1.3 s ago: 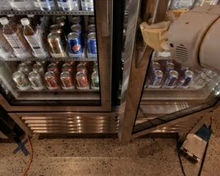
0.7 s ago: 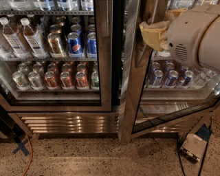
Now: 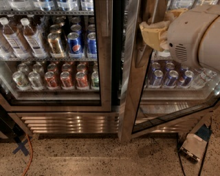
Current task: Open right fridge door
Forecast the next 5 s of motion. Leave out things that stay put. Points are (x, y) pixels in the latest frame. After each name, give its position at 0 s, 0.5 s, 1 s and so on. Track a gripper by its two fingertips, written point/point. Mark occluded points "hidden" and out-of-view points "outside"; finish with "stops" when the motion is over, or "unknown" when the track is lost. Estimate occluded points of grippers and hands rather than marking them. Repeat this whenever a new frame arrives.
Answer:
glass fridge door with steel frame: (169, 63) (170, 63) (172, 64) stops
robot gripper: (143, 24)/(159, 16) (147, 24)/(164, 16) (151, 24)/(168, 16) (148, 28)/(173, 14) (136, 37)/(187, 10) (129, 45)/(201, 6) (133, 42)/(196, 6) (139, 35)/(184, 7) (140, 33)/(181, 9) (140, 33)/(181, 9) (145, 29)/(177, 12)

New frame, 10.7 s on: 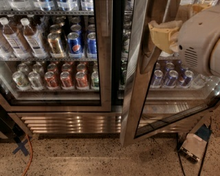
robot gripper: (152, 23)/(173, 14) (150, 25)/(174, 14) (150, 25)/(174, 13) (146, 29)/(180, 12) (135, 40)/(196, 8) (128, 47)/(207, 6) stops

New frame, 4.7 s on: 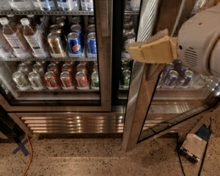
glass fridge door with steel frame: (174, 67) (174, 67) (174, 67) (175, 67) (176, 68) (180, 72) (180, 72) (181, 73) (184, 75) (187, 79) (187, 79)
robot gripper: (128, 47)/(206, 6) (127, 47)/(206, 6) (127, 47)/(206, 6) (131, 49)/(210, 6) (155, 65)/(219, 22) (147, 66)/(219, 22) (152, 82)/(215, 36) (161, 105)/(209, 57) (172, 128)/(204, 77) (181, 131)/(213, 86) (180, 116)/(205, 90)

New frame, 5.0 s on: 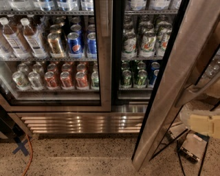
glass fridge door with steel frame: (187, 79) (187, 79) (187, 79) (187, 79) (188, 81) (189, 82) (191, 85) (192, 87) (193, 89) (193, 89) (195, 95)
robot gripper: (180, 116)/(205, 90) (189, 103)/(199, 88) (191, 98)/(196, 87) (191, 97)/(195, 88) (196, 99)/(200, 90) (198, 100)/(202, 91) (204, 104)/(208, 95) (208, 106)/(212, 97) (212, 109)/(216, 99) (207, 117)/(218, 101) outside

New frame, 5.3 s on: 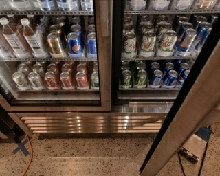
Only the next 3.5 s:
glass fridge door with steel frame: (196, 100) (198, 125) (197, 119) (203, 126) (208, 133) (213, 134) (215, 123) (217, 115)
robot gripper: outside outside (193, 152)/(219, 125) (194, 156)/(219, 136) (195, 160)/(219, 146) (194, 160)/(219, 151) (189, 154)/(219, 146) (186, 150)/(219, 143)

